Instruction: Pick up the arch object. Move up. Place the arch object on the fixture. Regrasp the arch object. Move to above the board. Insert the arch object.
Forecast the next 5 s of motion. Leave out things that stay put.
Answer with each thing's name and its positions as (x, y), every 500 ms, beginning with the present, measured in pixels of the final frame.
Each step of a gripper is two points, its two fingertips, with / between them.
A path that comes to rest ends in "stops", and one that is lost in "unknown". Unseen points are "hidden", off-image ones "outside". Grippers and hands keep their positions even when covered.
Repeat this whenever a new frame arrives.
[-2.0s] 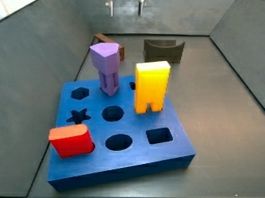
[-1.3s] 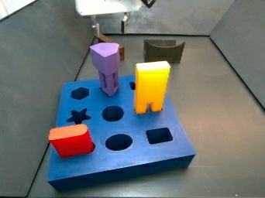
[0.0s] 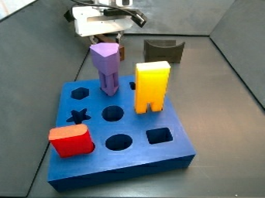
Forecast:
brown arch block: (110, 47) (111, 47) (112, 46) (112, 44) (112, 34) (112, 24) (111, 13) (110, 3) (113, 2) (122, 7) (130, 13)
gripper: (117, 49)/(98, 54) (112, 49)/(104, 51) (113, 48)/(105, 50) (115, 46)/(106, 48) (114, 35)/(105, 37) (114, 27)/(105, 29) (113, 16)/(104, 18) (112, 4)/(102, 5) (118, 6)/(107, 7) (130, 15)/(117, 16) (139, 21)/(126, 21)

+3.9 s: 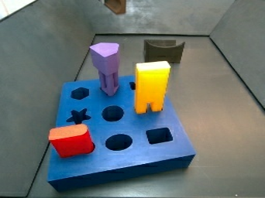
brown arch block: (112, 1) (120, 6) (128, 11) (139, 13) (158, 4) (170, 1) (169, 7) (167, 29) (166, 38) (165, 40) (165, 40)
gripper: (116, 4)/(105, 5) (127, 13)/(115, 14) (138, 20)/(125, 20) (148, 16)/(135, 16) (165, 7)/(152, 8) (176, 6)/(163, 7) (174, 14)/(162, 15) (171, 40)/(160, 40) (171, 47)/(160, 47) (178, 45)/(154, 44) (183, 26)/(156, 25)

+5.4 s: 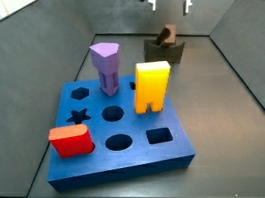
gripper: (185, 15)/(157, 14) outside outside outside outside outside outside outside outside stops

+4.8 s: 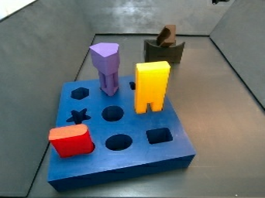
brown arch block: (165, 40) (165, 40) (165, 40) (165, 40) (165, 40) (165, 40) (164, 40) (162, 30) (159, 12) (152, 2) (147, 0)
gripper: outside outside outside outside (176, 15)/(147, 15) (175, 32)/(148, 32) (176, 42)/(150, 42) (169, 34)/(157, 33) (168, 12)/(155, 10) outside outside

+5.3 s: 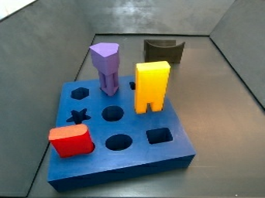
brown arch block: hidden hidden (127, 3) (124, 7) (125, 10) stops

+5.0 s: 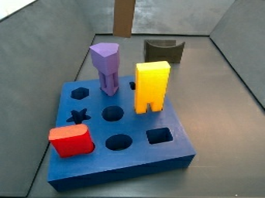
brown arch block: (124, 10) (124, 10) (127, 10) (140, 13) (147, 20) (147, 27) (145, 33) (146, 38) (148, 46) (145, 57) (146, 64)
gripper: outside outside outside outside outside (164, 14)/(147, 6) (155, 24)/(143, 14) (155, 31)/(150, 21) (152, 42)/(148, 31) (149, 54)/(145, 43) (150, 61)/(146, 51)

